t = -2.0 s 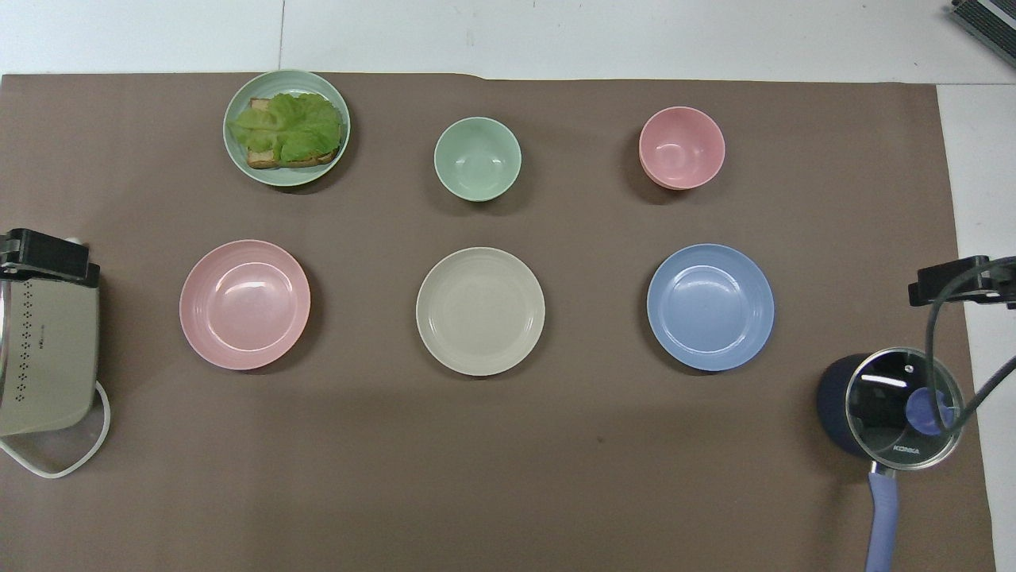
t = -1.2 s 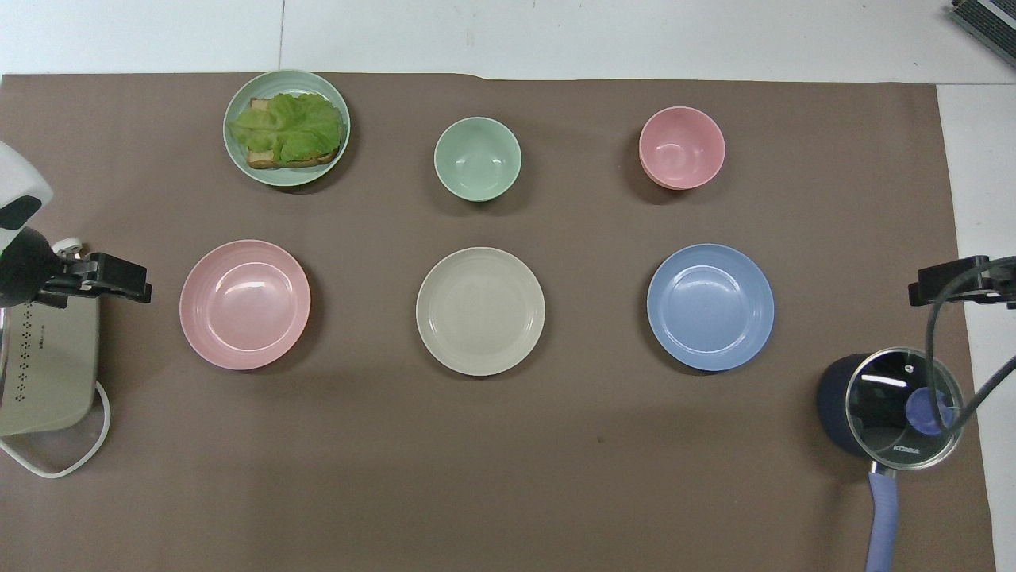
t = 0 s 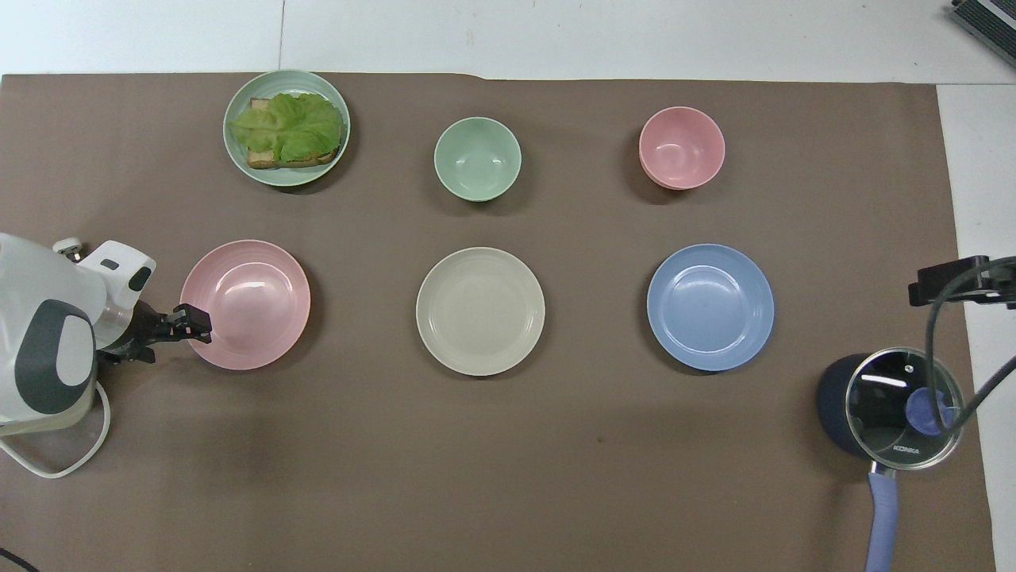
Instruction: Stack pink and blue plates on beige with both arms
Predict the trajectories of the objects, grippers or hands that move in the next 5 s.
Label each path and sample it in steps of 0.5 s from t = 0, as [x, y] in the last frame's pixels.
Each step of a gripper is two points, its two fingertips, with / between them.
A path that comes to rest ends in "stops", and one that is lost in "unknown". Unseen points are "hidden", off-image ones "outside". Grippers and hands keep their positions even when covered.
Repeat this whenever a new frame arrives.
pink plate: [244, 304] [245, 304] [248, 299] [277, 280] [386, 291] [465, 298] [483, 300] [479, 305] stops
robot's left gripper: [205, 335]/[152, 354] [201, 340]/[185, 348] [196, 332]/[195, 333] [196, 304]/[194, 305] [328, 316]/[326, 317] [417, 321]/[415, 322] [418, 323]/[416, 324] [429, 313]/[400, 326] [361, 263]/[300, 282] [174, 243]/[96, 251] [96, 264]/[4, 266]

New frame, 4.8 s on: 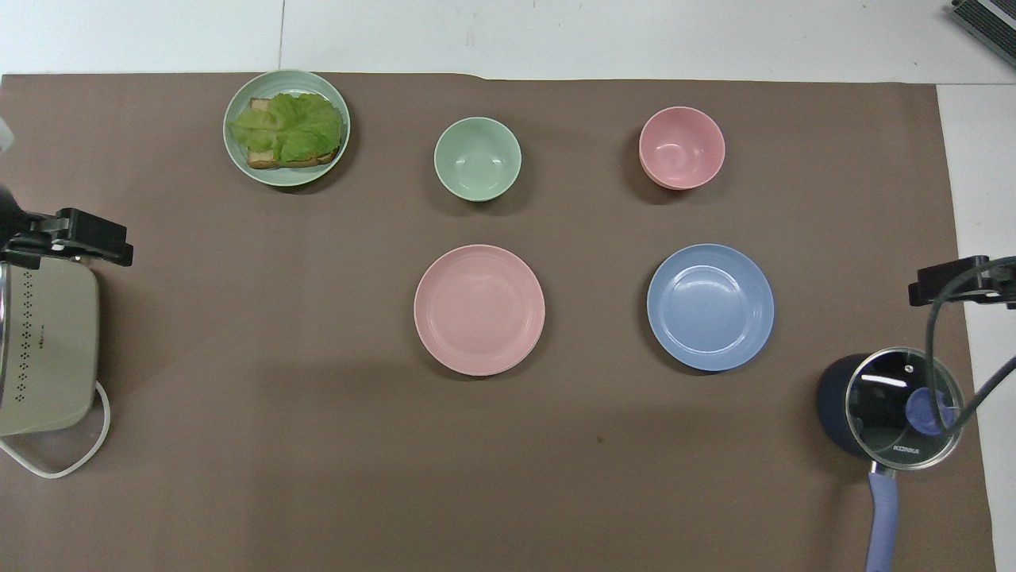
blue plate: [710, 307] [710, 307] [710, 307] [710, 307] [710, 307] [710, 307] [710, 308] [715, 302] [622, 284] [542, 284] [485, 294]
robot's right gripper: [1010, 297]/[918, 294] [1000, 283]/[911, 278] [941, 288]/[862, 282] [849, 283]/[786, 281] [811, 300]/[755, 302] [795, 304]/[750, 307] [772, 303]/[767, 304] [792, 282]/[789, 283] [711, 266]/[708, 266] [584, 283]/[581, 283] [545, 299]/[543, 299]

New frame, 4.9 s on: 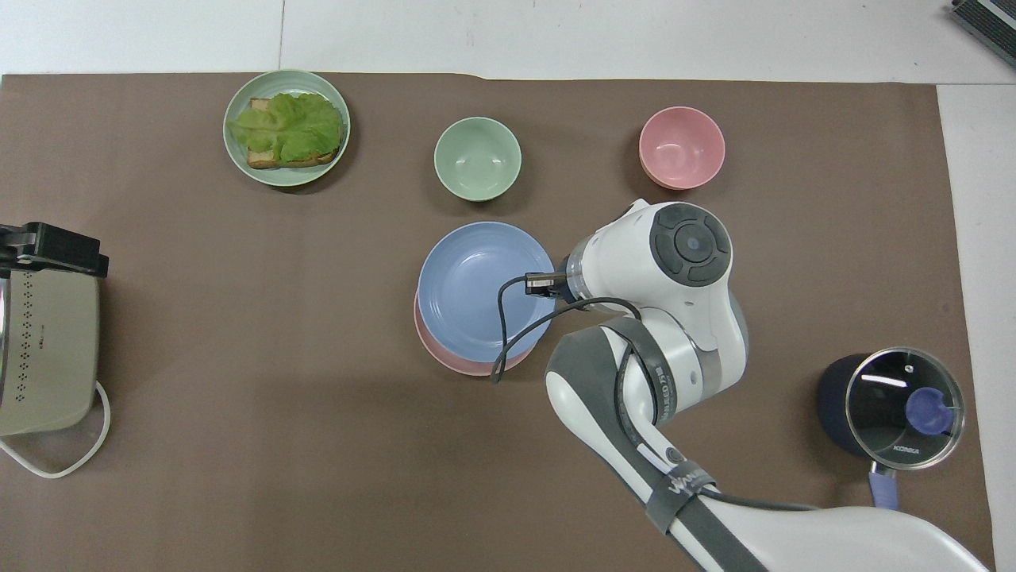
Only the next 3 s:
robot's right gripper: [547, 298]/[544, 298] [549, 304]/[542, 305] [586, 286]/[537, 287] [709, 246]/[643, 241] [813, 253]/[736, 240] [966, 271]/[878, 247] [993, 294]/[903, 285]

